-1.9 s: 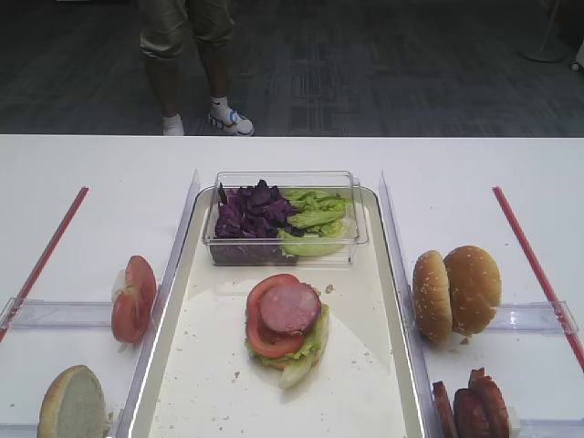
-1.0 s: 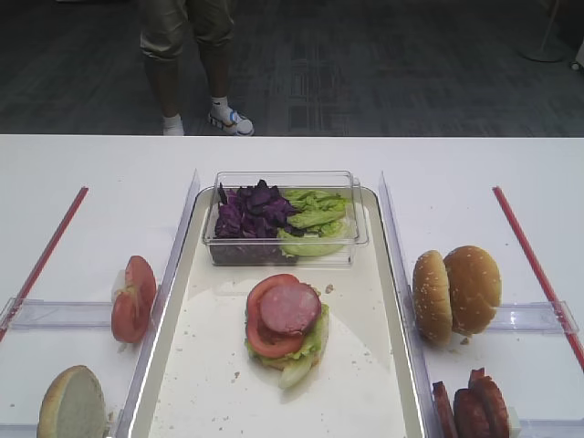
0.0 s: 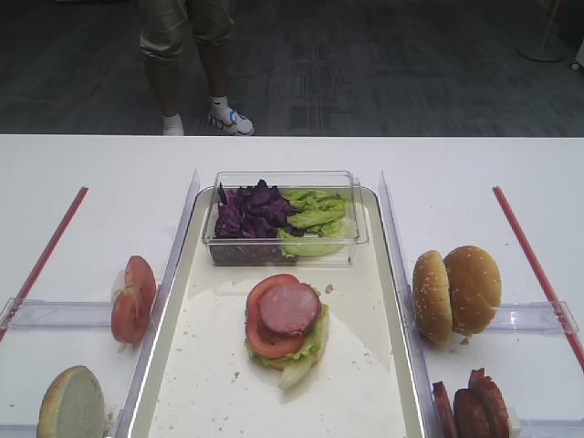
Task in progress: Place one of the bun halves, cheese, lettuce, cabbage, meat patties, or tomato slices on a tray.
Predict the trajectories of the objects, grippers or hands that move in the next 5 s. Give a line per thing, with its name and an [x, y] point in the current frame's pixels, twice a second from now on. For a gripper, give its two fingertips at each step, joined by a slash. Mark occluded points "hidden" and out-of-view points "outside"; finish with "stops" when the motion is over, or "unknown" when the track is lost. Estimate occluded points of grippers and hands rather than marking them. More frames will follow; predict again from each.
robot's left gripper: outside outside outside outside outside/[18, 190] outside/[40, 165] [14, 166]/[73, 164] [98, 171]/[155, 169] [148, 178]/[205, 173] [209, 196]/[263, 194] [227, 196]/[277, 197]

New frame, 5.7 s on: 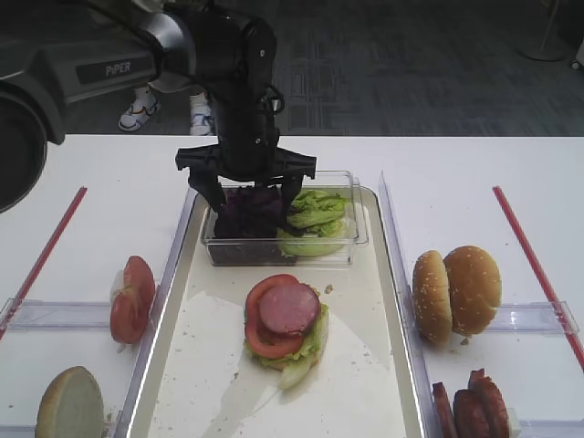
purple cabbage shreds: [251, 211] [251, 211] [251, 211] [251, 212] [251, 213] [251, 213] [251, 212] [254, 196] [259, 169] [265, 156] [284, 166]
robot's left gripper: [229, 209]/[276, 212] [230, 212]/[271, 215] [230, 215]/[269, 219] [231, 218]/[262, 221] [237, 218]/[259, 220] [242, 218]/[254, 219] [244, 216]/[246, 217] [245, 197]/[247, 197] [262, 167]/[263, 168] [267, 151]/[269, 151] [286, 159]/[287, 159]

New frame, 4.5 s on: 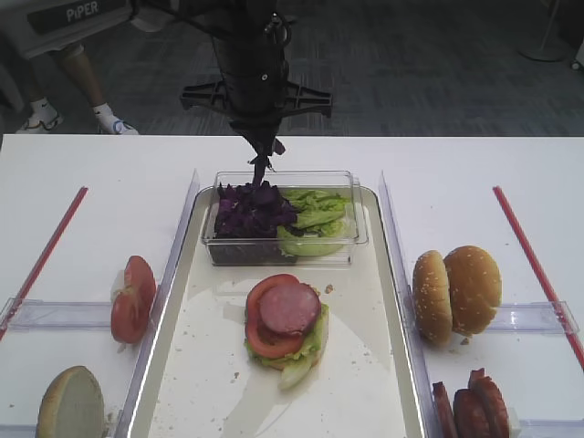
purple cabbage shreds: [265, 156] [283, 166] [260, 194] [286, 242] [292, 257] [284, 274] [269, 293] [277, 302] [281, 307] stops
robot's left gripper: [267, 151]/[269, 151] [285, 158]/[287, 158] [263, 187]/[264, 187] [292, 233]/[294, 233] [299, 245]/[301, 246] [291, 266]/[293, 266] [269, 285]/[271, 285] [283, 285]/[285, 286] [287, 294]/[289, 294] [289, 295]/[290, 295] [284, 293]/[289, 294]

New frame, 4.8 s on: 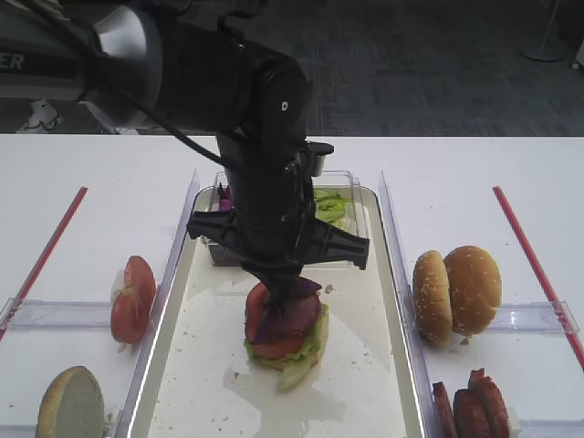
robot's left gripper: [287, 294]/[289, 294] [276, 291]/[297, 295] [259, 286]/[311, 297] [252, 284]/[312, 297] [232, 253]/[290, 261] [161, 207]/[217, 211] [45, 183]/[102, 184] outside/[56, 181] outside/[47, 196] outside outside

